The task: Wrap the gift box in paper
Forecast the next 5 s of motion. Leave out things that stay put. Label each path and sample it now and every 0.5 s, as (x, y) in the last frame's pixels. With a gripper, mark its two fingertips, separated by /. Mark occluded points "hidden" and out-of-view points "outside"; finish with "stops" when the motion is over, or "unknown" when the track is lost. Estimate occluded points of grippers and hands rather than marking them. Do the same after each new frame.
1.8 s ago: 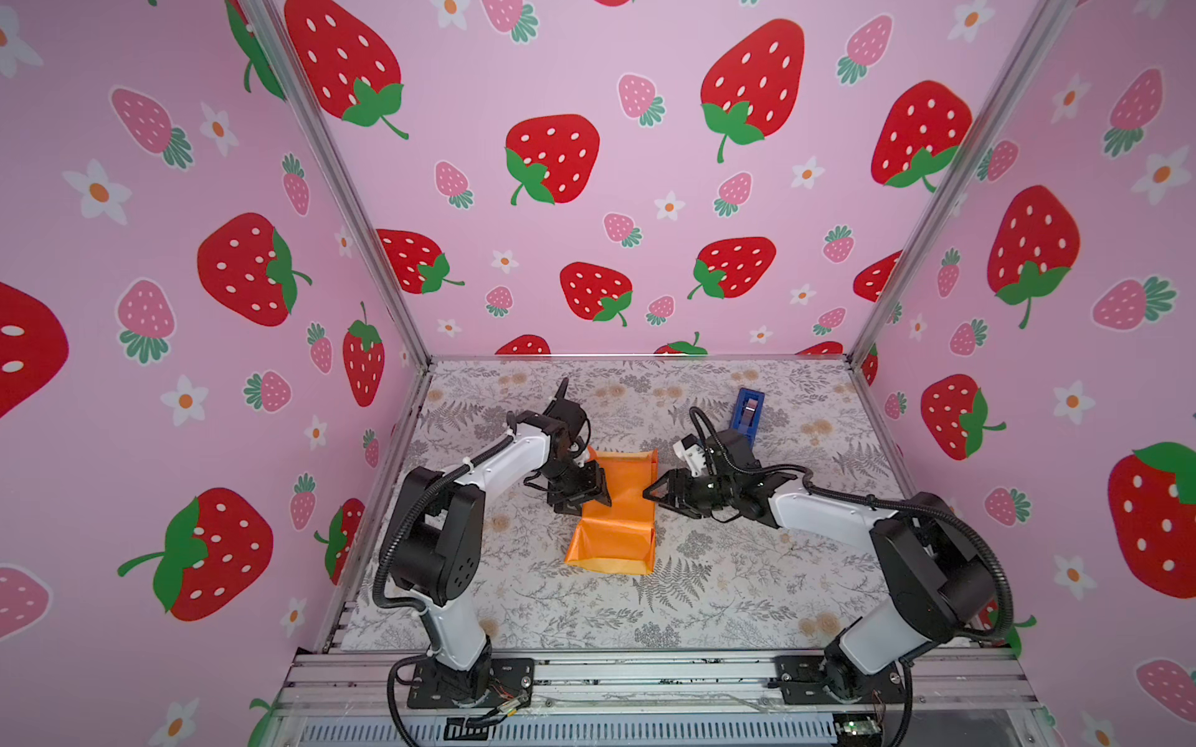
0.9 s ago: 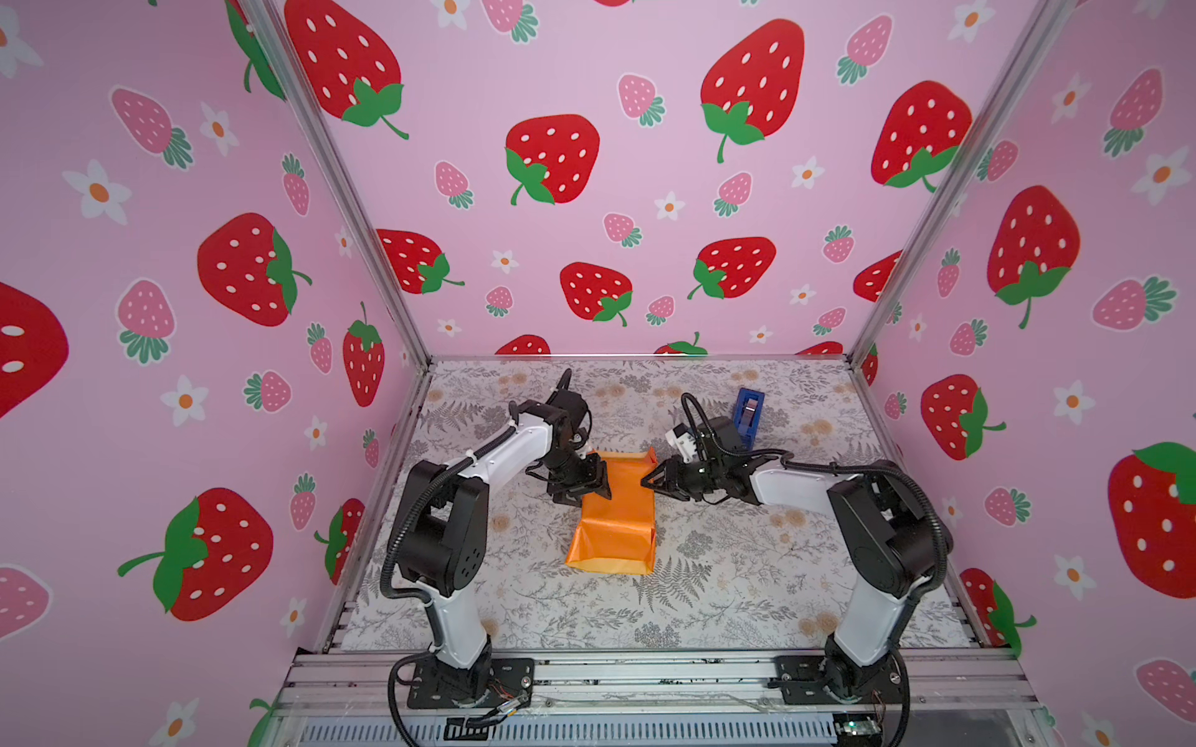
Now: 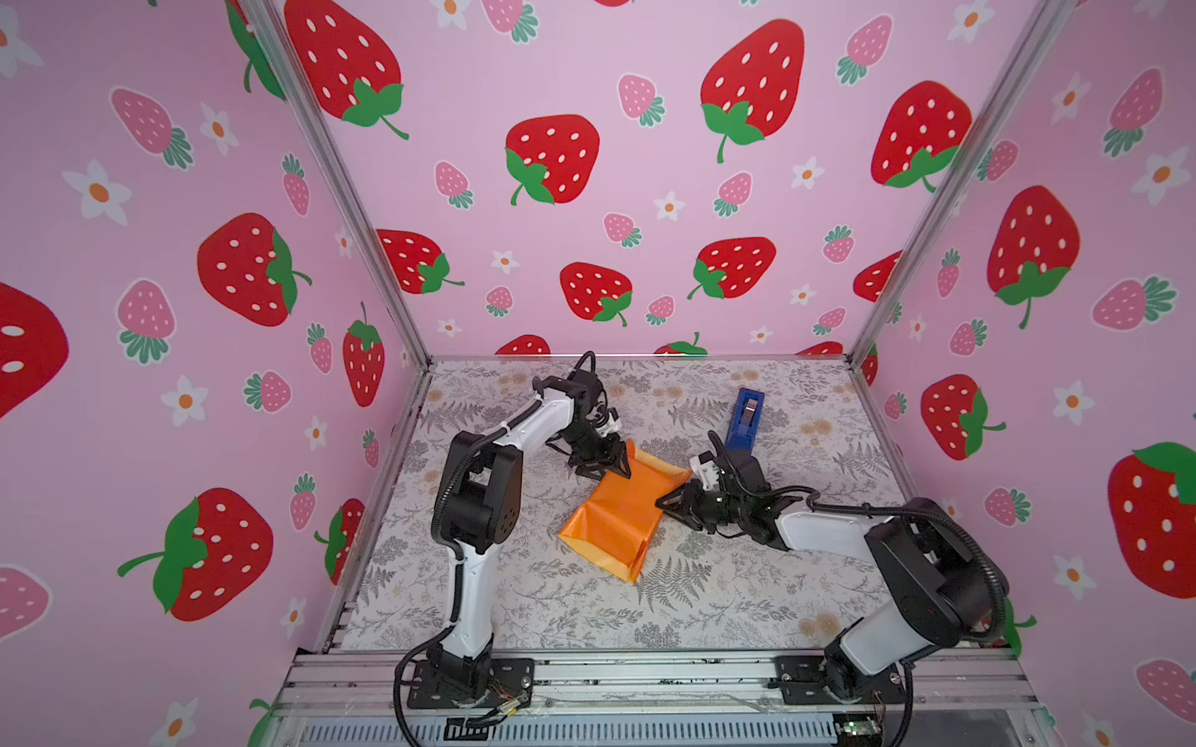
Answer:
robot's left gripper: (609, 478)/(630, 476) (600, 449)/(620, 450) (632, 510)/(644, 509) (634, 512)/(645, 511) (634, 512)/(645, 511) (635, 517)/(644, 516) (637, 518)/(646, 517) (637, 518)/(647, 517) (641, 521)/(650, 520) stops
robot's right gripper: (656, 505)/(661, 511) (656, 503)/(661, 510) (656, 503)/(661, 510) (661, 496)/(672, 508) (671, 519)/(671, 519) (662, 511)/(662, 511) (660, 520)/(660, 520) (651, 533)/(651, 533) (649, 537)/(649, 537) (653, 532)/(653, 532) (652, 502)/(662, 513)

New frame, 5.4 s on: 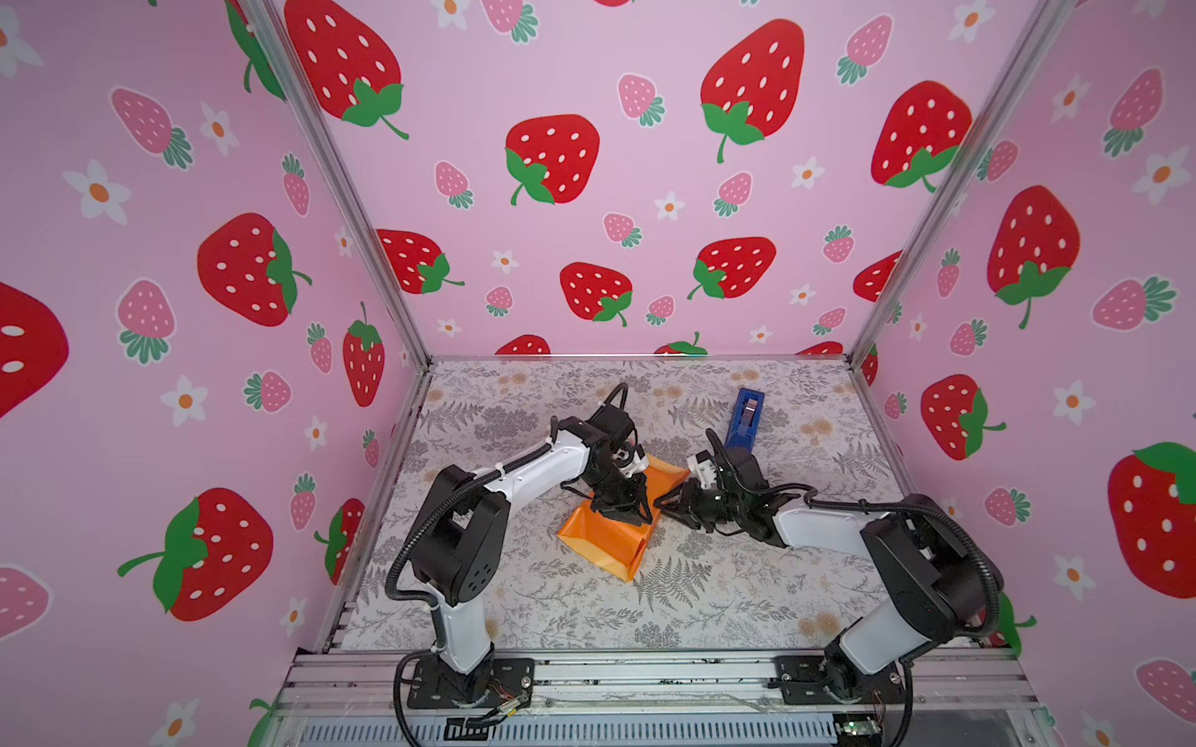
robot's right gripper: (655, 503)/(661, 509) (656, 503)/(661, 509) (665, 494)/(673, 503) (736, 427)/(743, 436) (760, 417)/(764, 426) (744, 420)/(747, 427) (738, 422)/(739, 423) (741, 418)/(741, 418) (727, 451)/(727, 451) (731, 469)/(731, 469) (740, 484)/(740, 484)

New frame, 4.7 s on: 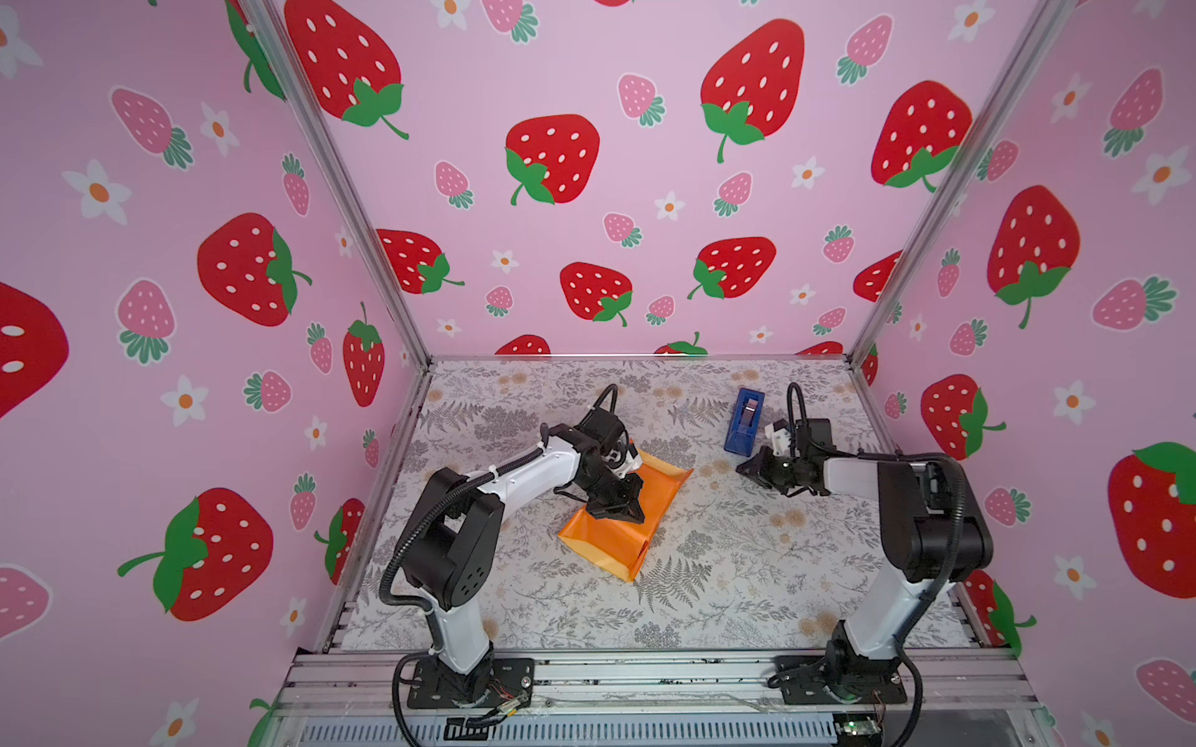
robot's right gripper: (736, 471)/(736, 471) (729, 476)/(729, 476) (653, 501)/(653, 501) (653, 525)/(653, 525) (655, 522)/(655, 522) (656, 524)/(656, 524) (657, 524)/(657, 524) (657, 524)/(657, 524) (659, 526)/(661, 526) (690, 527)/(697, 529) (662, 511)/(662, 511)

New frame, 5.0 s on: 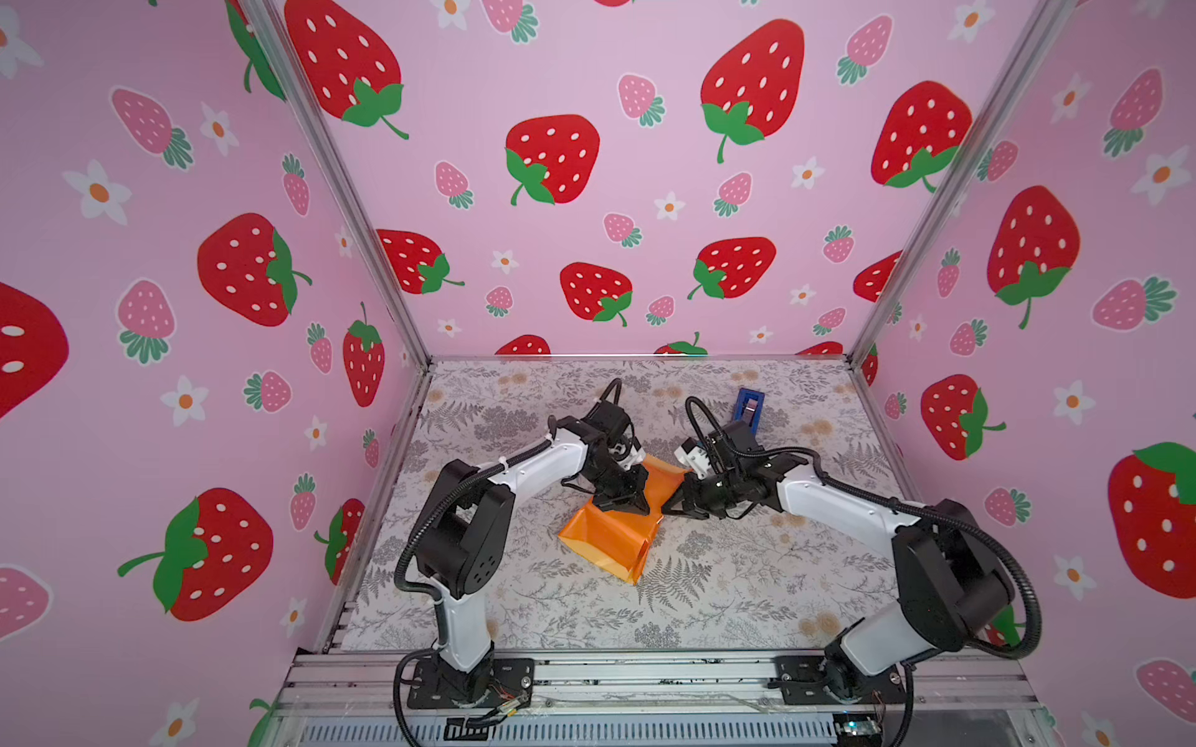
robot's left gripper: (648, 511)/(648, 511) (647, 511)/(647, 511) (646, 511)/(646, 511) (646, 511)/(646, 511) (646, 511)/(646, 511) (646, 511)/(646, 511) (646, 512)/(646, 512) (644, 512)/(644, 512) (631, 470)/(646, 468) (587, 474)/(607, 469) (597, 490)/(612, 484)
robot's right gripper: (662, 511)/(662, 511) (650, 514)/(650, 514) (663, 525)/(663, 525) (658, 519)/(658, 519) (658, 528)/(658, 528) (655, 537)/(655, 537) (664, 539)/(664, 539) (655, 538)/(655, 538) (666, 531)/(670, 534) (655, 498)/(671, 511) (656, 482)/(665, 491)

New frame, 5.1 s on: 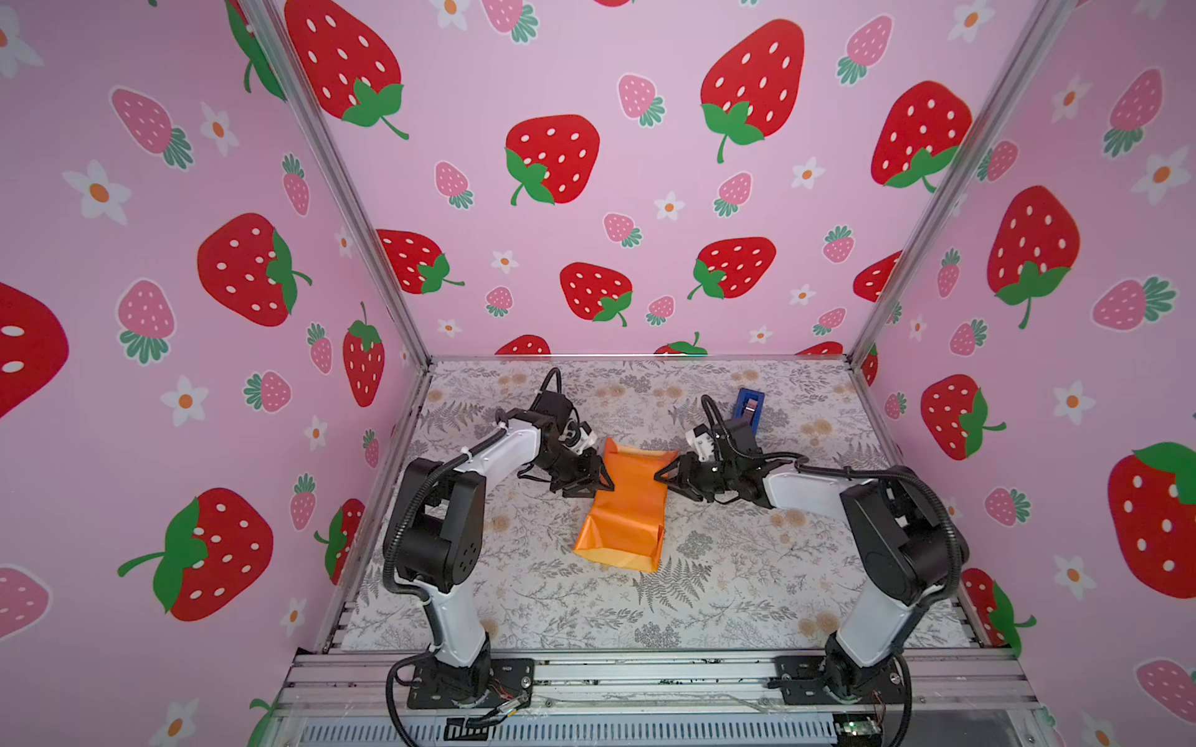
robot's left gripper: (598, 492)/(613, 487) (595, 489)/(614, 487) (543, 465)/(584, 465) (567, 508)/(599, 507) (581, 528)/(610, 527) (582, 525)/(608, 523) (585, 523)/(603, 522) (592, 522)/(600, 522) (598, 518)/(600, 519) (600, 516)/(602, 516) (609, 512)/(611, 513)
robot's right gripper: (655, 477)/(664, 485) (669, 466)/(681, 474) (684, 469)/(696, 475) (664, 501)/(693, 503) (657, 525)/(686, 526) (657, 524)/(684, 528) (658, 522)/(681, 527) (658, 519)/(679, 523) (659, 508)/(677, 512) (661, 504)/(669, 506) (676, 508)/(689, 512)

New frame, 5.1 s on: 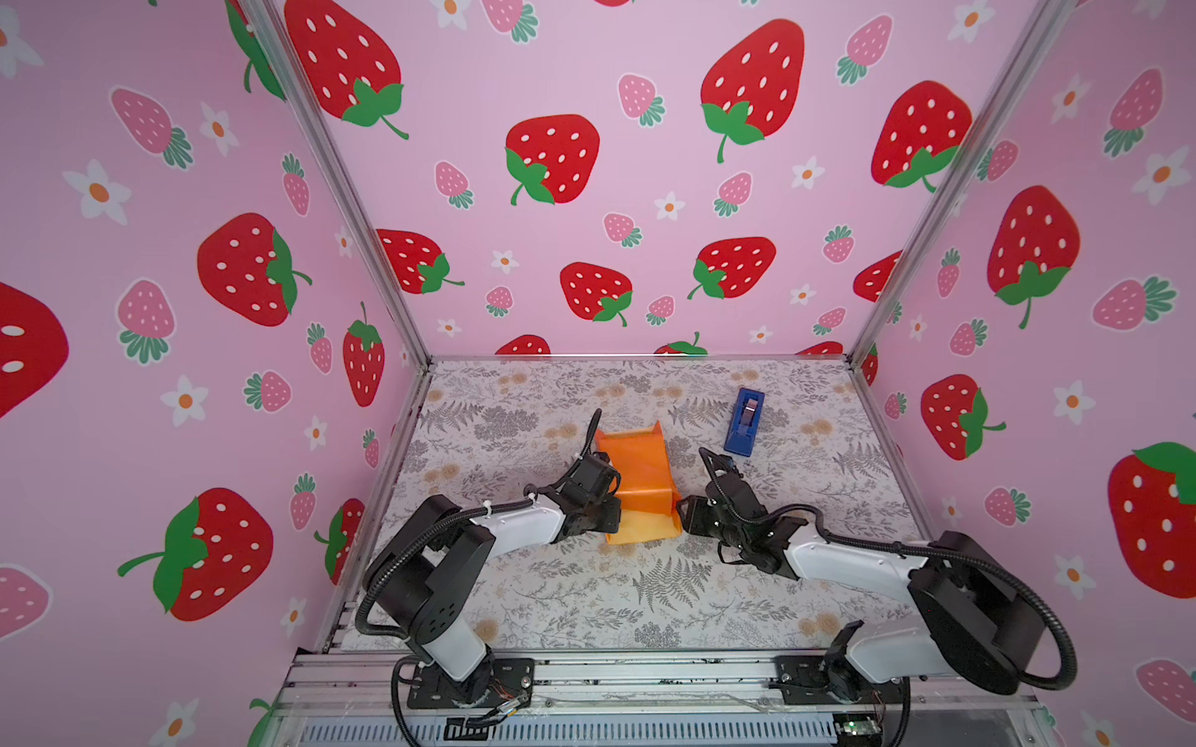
robot's left gripper: (608, 512)/(613, 513) (600, 500)/(611, 500) (600, 508)/(609, 508) (600, 512)/(605, 512) (601, 511)/(606, 511) (599, 508)/(609, 509) (586, 485)/(600, 490) (583, 500)/(597, 507) (593, 508)/(607, 515) (600, 506)/(614, 512) (601, 507)/(616, 510)
robot's right gripper: (677, 505)/(692, 508) (652, 474)/(660, 476) (648, 480)/(654, 481) (664, 490)/(682, 494) (657, 498)/(672, 501) stops

